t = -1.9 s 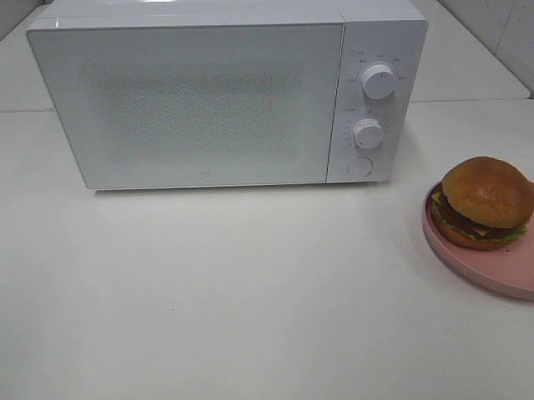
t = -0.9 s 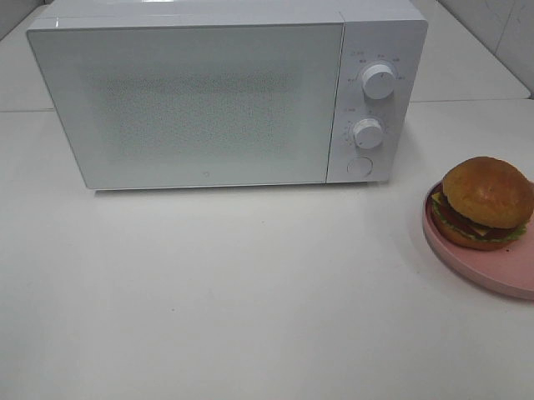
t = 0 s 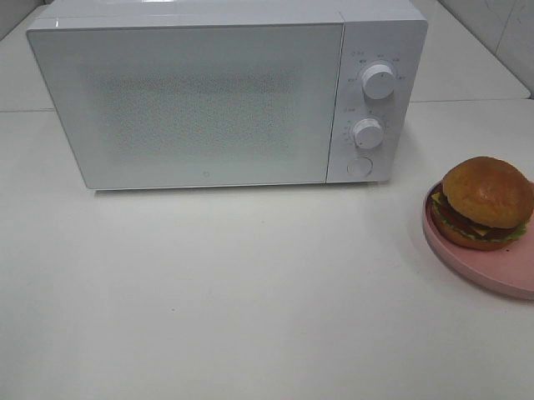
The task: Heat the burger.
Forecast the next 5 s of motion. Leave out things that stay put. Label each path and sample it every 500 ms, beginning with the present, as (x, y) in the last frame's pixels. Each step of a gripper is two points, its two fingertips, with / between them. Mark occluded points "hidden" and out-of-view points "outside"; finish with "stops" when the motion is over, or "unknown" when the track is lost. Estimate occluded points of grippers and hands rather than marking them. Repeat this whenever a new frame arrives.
right gripper: outside outside outside outside (512, 125)/(516, 122) (376, 163)/(380, 160) (358, 197)/(362, 193) (344, 184)/(347, 186) (349, 169)/(352, 172) (359, 155)/(362, 159) (357, 158)/(359, 162)

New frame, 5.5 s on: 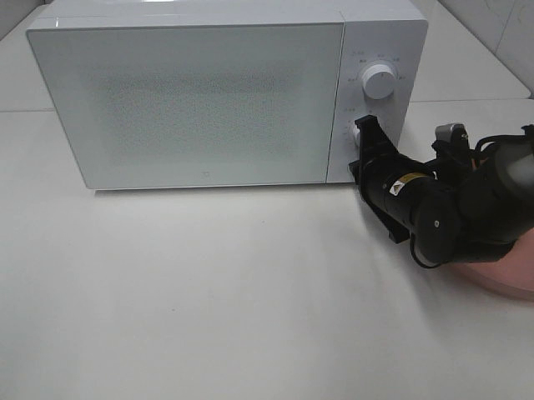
white microwave door: (196, 108) (196, 108) (196, 108) (196, 108) (189, 133) (135, 180) (125, 188) (116, 195) (112, 198) stops
right gripper: (351, 166)/(355, 169) (352, 166)/(356, 169) (353, 166)/(356, 169) (352, 167)/(355, 170) (351, 167)/(355, 170) (350, 164)/(353, 168) (344, 176)/(350, 178) (339, 188)/(347, 188) (365, 230)/(375, 227) (409, 265)/(427, 253) (429, 282)/(455, 260)

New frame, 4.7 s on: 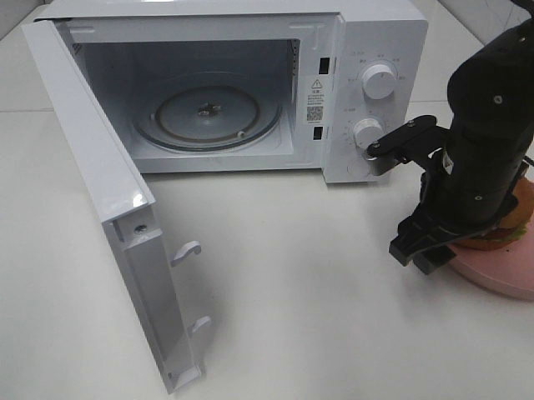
pink plate: (499, 239) (499, 239) (499, 239) (500, 236) (501, 232) (502, 229) (503, 222) (506, 215) (515, 207) (524, 198) (464, 223)
burger: (482, 203) (482, 203) (482, 203) (484, 200) (486, 198) (486, 198) (487, 195) (490, 190) (501, 180) (512, 170) (447, 189)
right gripper: (426, 272)/(448, 256) (431, 288)/(459, 263) (436, 286)/(465, 258) (440, 277)/(464, 254) (444, 271)/(462, 254) (451, 261)/(459, 253) (453, 259)/(460, 251) (458, 256)/(466, 249) (480, 255)/(487, 247) (502, 253)/(509, 246) (479, 268)/(484, 259)

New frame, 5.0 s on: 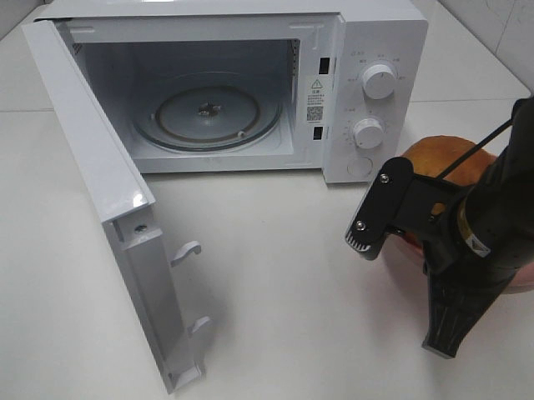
pink plate: (464, 223) (446, 213) (419, 208) (386, 210) (345, 201) (316, 187) (290, 190) (257, 167) (231, 150) (215, 141) (203, 131)
burger: (447, 189) (424, 187) (397, 190) (362, 196) (320, 192) (294, 183) (270, 190) (238, 167) (212, 148) (196, 136) (182, 122)
right gripper: (479, 268)/(484, 259) (467, 262)/(472, 252) (454, 255)/(457, 246) (430, 253)/(431, 244) (394, 245)/(393, 236) (370, 229)/(368, 220) (350, 231)/(348, 222) (314, 206)/(311, 197) (284, 187)/(281, 179) (263, 178)/(261, 170) (242, 168)/(241, 161)

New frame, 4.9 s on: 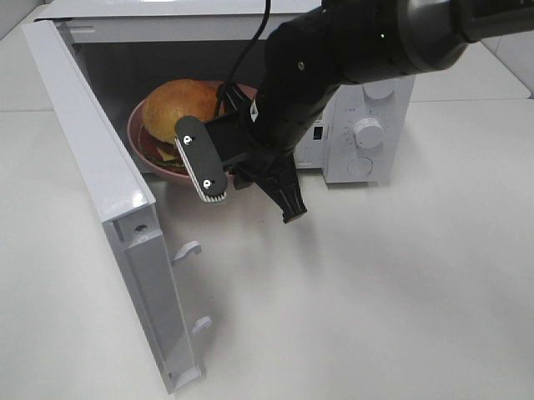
pink plate: (203, 133) (204, 119) (211, 118) (215, 117) (216, 115) stops
burger: (184, 126) (177, 107) (183, 106) (188, 105) (189, 102) stops
right gripper: (246, 171)/(244, 163) (225, 157)/(225, 149) (219, 156)/(220, 148) (215, 159)/(221, 147) (213, 165)/(229, 145) (215, 171)/(243, 142) (230, 173)/(278, 140) (248, 170)/(305, 140) (261, 118)/(325, 93) (336, 50)/(408, 37) (451, 13)/(531, 10)

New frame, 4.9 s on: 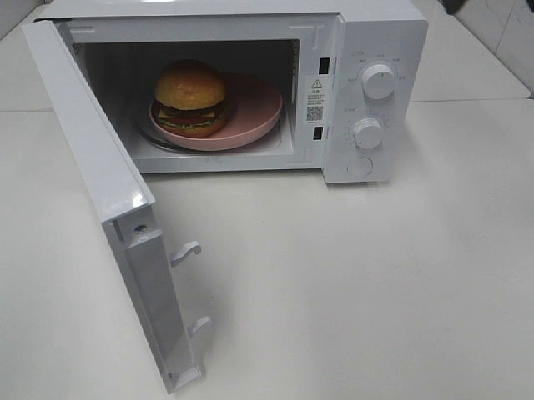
white microwave door: (112, 198) (112, 198) (112, 198) (112, 198) (112, 198) (112, 198) (112, 198) (112, 198) (112, 198) (112, 198) (128, 186)
left gripper: outside outside outside outside outside outside outside outside outside (2, 213)/(8, 213) (44, 205)/(51, 205)

